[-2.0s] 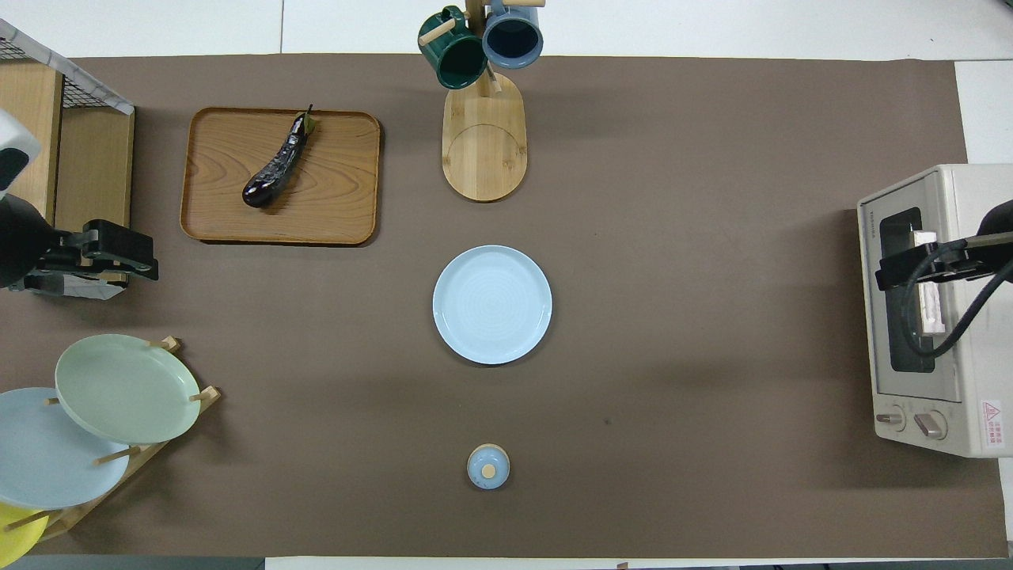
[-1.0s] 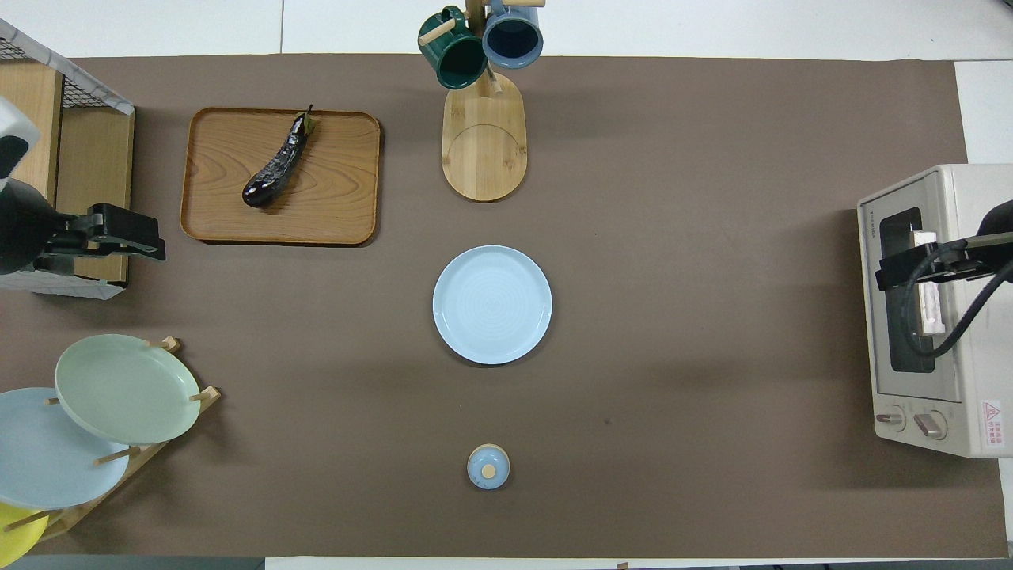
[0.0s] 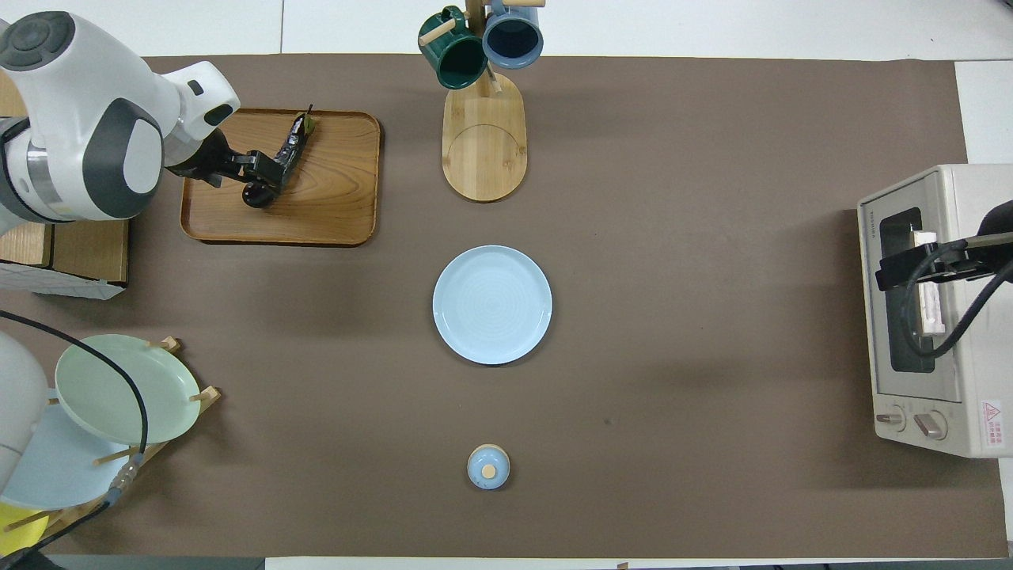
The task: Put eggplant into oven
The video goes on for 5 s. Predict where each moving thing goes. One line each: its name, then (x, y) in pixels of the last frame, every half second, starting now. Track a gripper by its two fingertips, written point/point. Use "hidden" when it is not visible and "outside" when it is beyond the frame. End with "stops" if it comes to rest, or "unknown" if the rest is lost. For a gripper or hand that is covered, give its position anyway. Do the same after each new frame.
dark purple eggplant: (279, 163) (279, 163) (279, 163) (278, 161) (271, 161) (320, 229) (357, 247) (428, 275) (489, 295) stops
robot's left gripper: (273, 183)/(218, 178) (286, 181)/(233, 169) (293, 193)/(243, 180) (282, 191)/(257, 185) (281, 194)/(251, 191) (330, 258)/(299, 257) (364, 272)/(333, 275) (451, 304)/(422, 307) (508, 320)/(481, 321) (509, 316)/(482, 318) (494, 304)/(436, 306)

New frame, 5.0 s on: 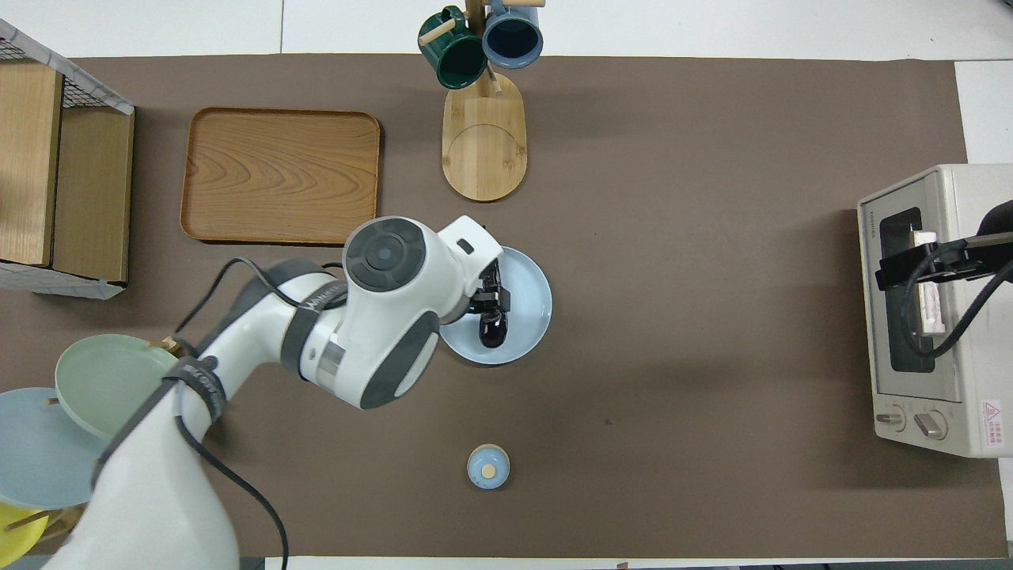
robot's left gripper: (491, 302)/(433, 304) (337, 212)/(273, 224) (239, 207)/(169, 221) (209, 276)/(131, 284) (172, 260)/(87, 266) (163, 270)/(79, 275) (165, 273)/(81, 278) (165, 260)/(80, 265) stops
robot's right gripper: (965, 270)/(884, 279) (965, 270)/(884, 279) (965, 270)/(884, 279) (965, 270)/(884, 279) (963, 270)/(882, 279) (967, 271)/(887, 279) (920, 276)/(892, 278) (928, 300)/(928, 300) (951, 303)/(950, 303) (949, 302)/(948, 302) (943, 301)/(942, 301)

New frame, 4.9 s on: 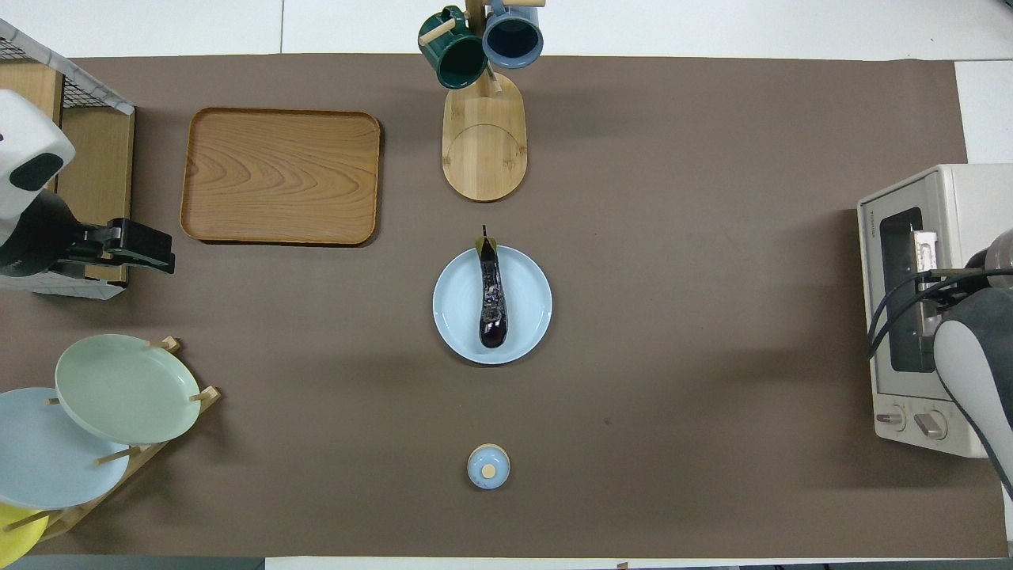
oven door with glass window: (909, 288) (905, 288) (893, 287) (857, 288) (831, 293) (824, 295) stops
robot's right gripper: (943, 301)/(942, 301) (924, 302)/(924, 302) (905, 301)/(904, 301) (828, 298)/(828, 298) (780, 291)/(779, 291) (755, 294)/(755, 294) (740, 274)/(739, 274) (661, 265)/(654, 266) (539, 291)/(518, 295) (417, 318)/(406, 320) (432, 307)/(418, 311)

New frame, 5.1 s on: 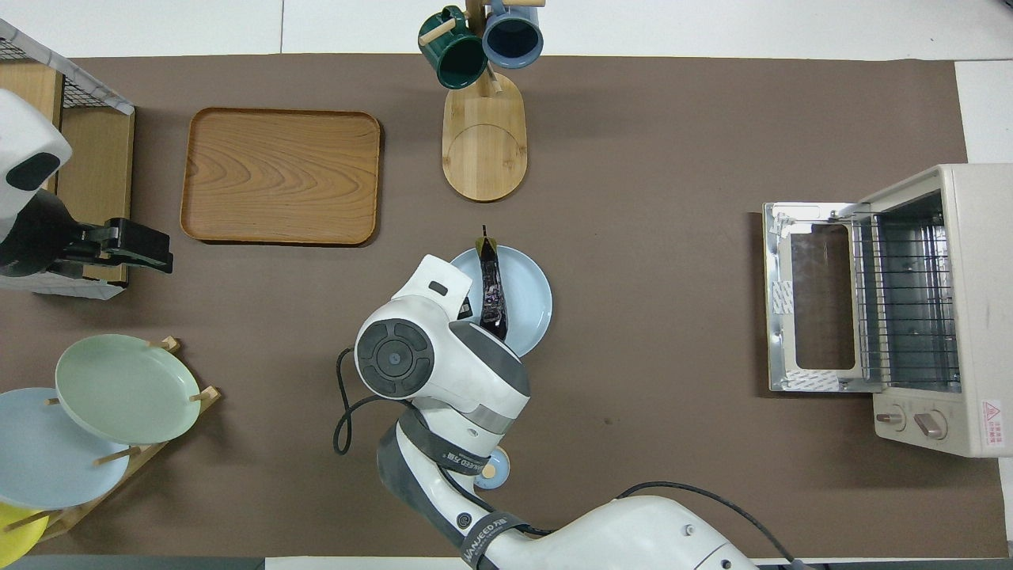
dark purple eggplant: (492, 296) (492, 296) (493, 296) (507, 295) (598, 258) (755, 247) (820, 261) (886, 276) (903, 276) (877, 261) (873, 260)
light blue plate: (492, 304) (492, 304) (494, 304) (508, 305) (593, 271) (749, 264) (816, 281) (882, 298) (917, 303) (905, 306) (898, 307)
robot's right gripper: (436, 307)/(416, 312) (445, 316)/(425, 322) (447, 324)/(435, 327) (453, 323)/(451, 324) (525, 278)/(523, 278) (695, 266)/(693, 266) (814, 299)/(812, 299) (858, 318)/(856, 318) (860, 314)/(858, 315) (871, 304)/(854, 308) (833, 290)/(823, 292)

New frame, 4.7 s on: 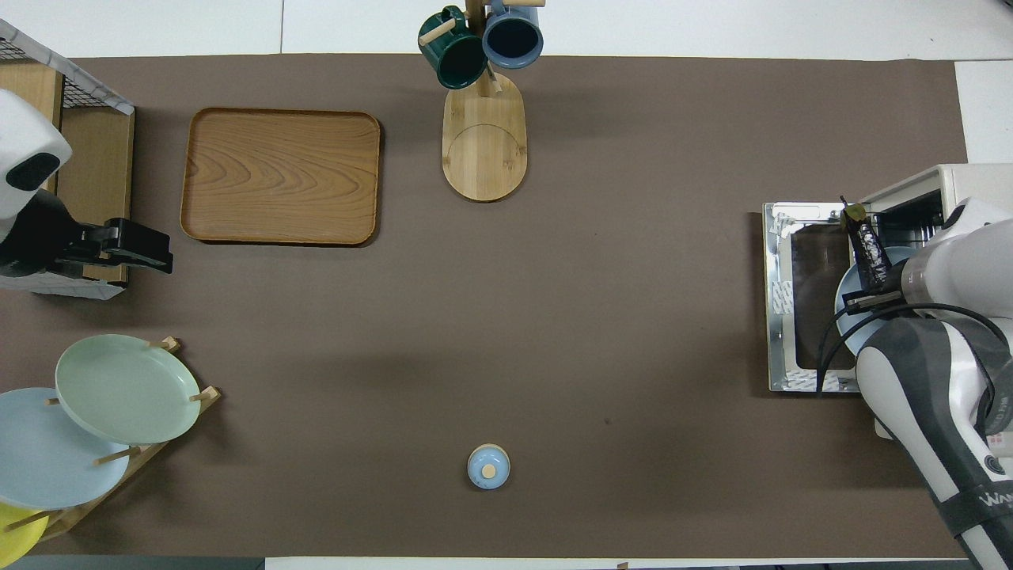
light blue plate: (896, 306) (899, 308) (902, 311) (904, 312) (907, 312) (929, 314) hidden (953, 306) stops
oven door with glass window: (820, 296) (820, 296) (820, 296) (821, 296) (826, 295) (868, 288) (906, 288) stops
robot's right gripper: (874, 295)/(858, 299) (772, 284)/(771, 284) (738, 282)/(737, 283) (748, 290)/(748, 290) (759, 286)/(759, 287) (836, 260)/(836, 260) (918, 257)/(917, 257) (933, 274)/(932, 274) (943, 252)/(934, 255) (962, 241)/(894, 265) (978, 244)/(898, 272)

